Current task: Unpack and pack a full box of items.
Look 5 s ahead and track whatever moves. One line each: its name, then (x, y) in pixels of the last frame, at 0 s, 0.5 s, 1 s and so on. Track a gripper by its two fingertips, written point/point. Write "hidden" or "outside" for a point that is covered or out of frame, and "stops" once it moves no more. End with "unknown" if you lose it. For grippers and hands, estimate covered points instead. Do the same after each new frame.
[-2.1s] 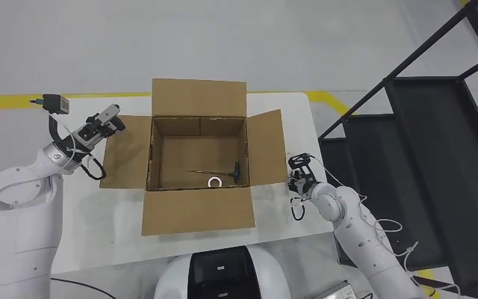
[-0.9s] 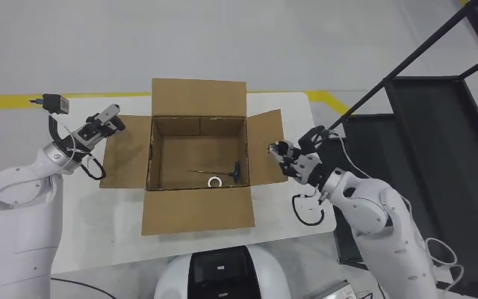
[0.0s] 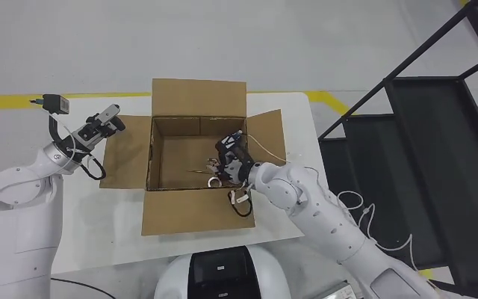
small metal block: (212, 164) (203, 149) (210, 149) stops
T-handle hex key: (222, 173) hidden (232, 176) (232, 176) (232, 176) (234, 176) (236, 176) hidden hidden hidden hidden
robot's left gripper: (123, 117)/(116, 107) (123, 117)/(116, 107) (123, 117)/(116, 107) (119, 115)/(113, 105) (91, 127)/(103, 115) (123, 123)/(114, 109) (164, 121)/(153, 110) (185, 130)/(185, 123) (174, 121)/(164, 112) (174, 121)/(164, 113) (180, 125)/(174, 116)
robot's right gripper: (205, 170)/(220, 157) (217, 197)/(232, 169) (255, 184)/(255, 165) (257, 181)/(257, 164) (292, 132)/(293, 132) (275, 144)/(266, 148) (247, 156)/(244, 159) (231, 171)/(240, 169) (265, 170)/(266, 167) (254, 225)/(259, 217) (251, 211)/(253, 210)

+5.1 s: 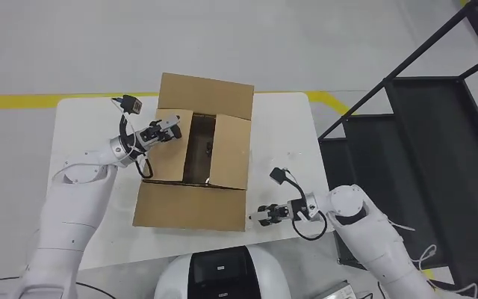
robot's left gripper: (182, 126)/(177, 118) (193, 130)/(192, 121) (191, 127)/(187, 116) (166, 112)/(153, 103) (185, 153)/(174, 149) (179, 155)/(185, 152) (171, 154)/(176, 150) (161, 152)/(167, 148) (167, 155)/(175, 152) (173, 157)/(183, 155) (175, 143)/(186, 141)
robot's right gripper: (251, 218)/(258, 217) (228, 222)/(235, 220) (233, 191)/(231, 191) (227, 172)/(231, 162) (219, 164)/(229, 155) (240, 130)/(248, 127) (248, 101)/(260, 106) (236, 93)/(249, 101) (237, 88)/(244, 92) (230, 116)/(236, 111) (231, 128)/(238, 131)

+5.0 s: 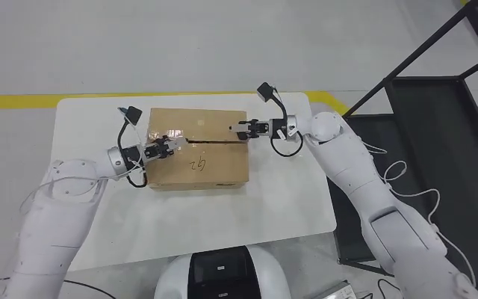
robot's left gripper: (175, 143)/(186, 141) (167, 137)/(180, 132) (161, 133)/(171, 127) (161, 131)/(170, 123) (158, 124)/(168, 114) stops
robot's right gripper: (231, 128)/(238, 131) (232, 131)/(239, 134) (234, 134)/(241, 137) (242, 132)/(247, 136) (243, 137)/(248, 140) (250, 134)/(254, 137) (269, 160)/(281, 158) (274, 170)/(292, 162) (272, 169)/(293, 160) (271, 162)/(300, 158) (274, 158)/(303, 154)

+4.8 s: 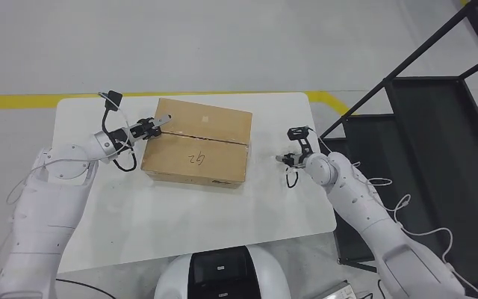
clear tape strip: (285, 157) (283, 155) (281, 154) (285, 152) (291, 147) (269, 130) (228, 131) (211, 133) (202, 135) (195, 135) (188, 138)
robot's left gripper: (157, 126)/(169, 117) (157, 126)/(169, 117) (157, 126)/(169, 117) (157, 126)/(169, 117) (157, 127)/(170, 117) (157, 128)/(171, 119) (156, 127)/(170, 117) (157, 128)/(171, 117) (156, 127)/(171, 116) (155, 127)/(169, 116) (134, 112)/(142, 98)
robot's right gripper: (274, 158)/(304, 153) (276, 158)/(301, 154) (291, 151)/(291, 151) (296, 147)/(296, 147) (300, 139)/(300, 140) (274, 124)/(274, 124) (233, 124)/(232, 125) (215, 127)/(215, 128) (205, 126)/(205, 126) (198, 126)/(198, 126) (196, 129)/(196, 129)

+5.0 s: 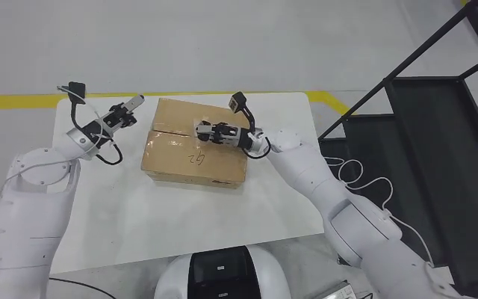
brown cardboard box: (197, 143) (197, 143) (197, 143) (197, 143) (197, 143) (197, 143) (197, 143) (208, 146) (212, 151) stops
clear tape strip: (188, 138) (187, 138) (186, 138) (183, 139) (181, 139) (181, 139) (181, 139) (191, 143) (197, 147) stops
robot's left gripper: (134, 112)/(142, 98) (127, 116)/(133, 101) (138, 121)/(147, 106) (139, 120)/(148, 105) (125, 120)/(133, 104) (124, 126)/(133, 109) (121, 131)/(134, 112) (146, 142)/(160, 123) (148, 139)/(161, 120) (118, 129)/(120, 108) (111, 133)/(114, 112)
robot's right gripper: (196, 129)/(196, 129) (195, 117)/(195, 117) (196, 108)/(196, 108) (196, 110)/(196, 110) (186, 117)/(186, 117) (184, 117)/(184, 117) (182, 115)/(182, 115) (187, 113)/(187, 113) (196, 116)/(196, 117) (196, 126)/(196, 126) (188, 128)/(188, 128)

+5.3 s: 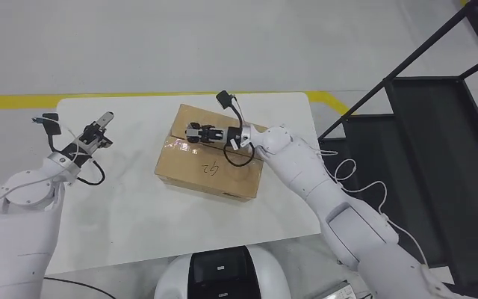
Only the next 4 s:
brown cardboard box: (213, 152) (211, 152) (211, 152) (211, 152) (206, 151) (201, 150) stops
clear tape strip: (197, 147) (196, 146) (195, 146) (195, 146) (191, 144) (187, 141) stops
robot's left gripper: (108, 135)/(111, 113) (105, 136)/(106, 114) (108, 134)/(107, 114) (125, 132)/(124, 114) (126, 132)/(123, 114) (111, 131)/(105, 112) (108, 132)/(103, 112) (108, 130)/(104, 112) (84, 117)/(76, 102)
robot's right gripper: (185, 132)/(185, 132) (178, 135)/(181, 136) (172, 135)/(186, 129) (165, 139)/(182, 129) (155, 136)/(173, 122) (141, 134)/(159, 112) (140, 137)/(158, 99) (141, 136)/(157, 109) (185, 106)/(188, 114)

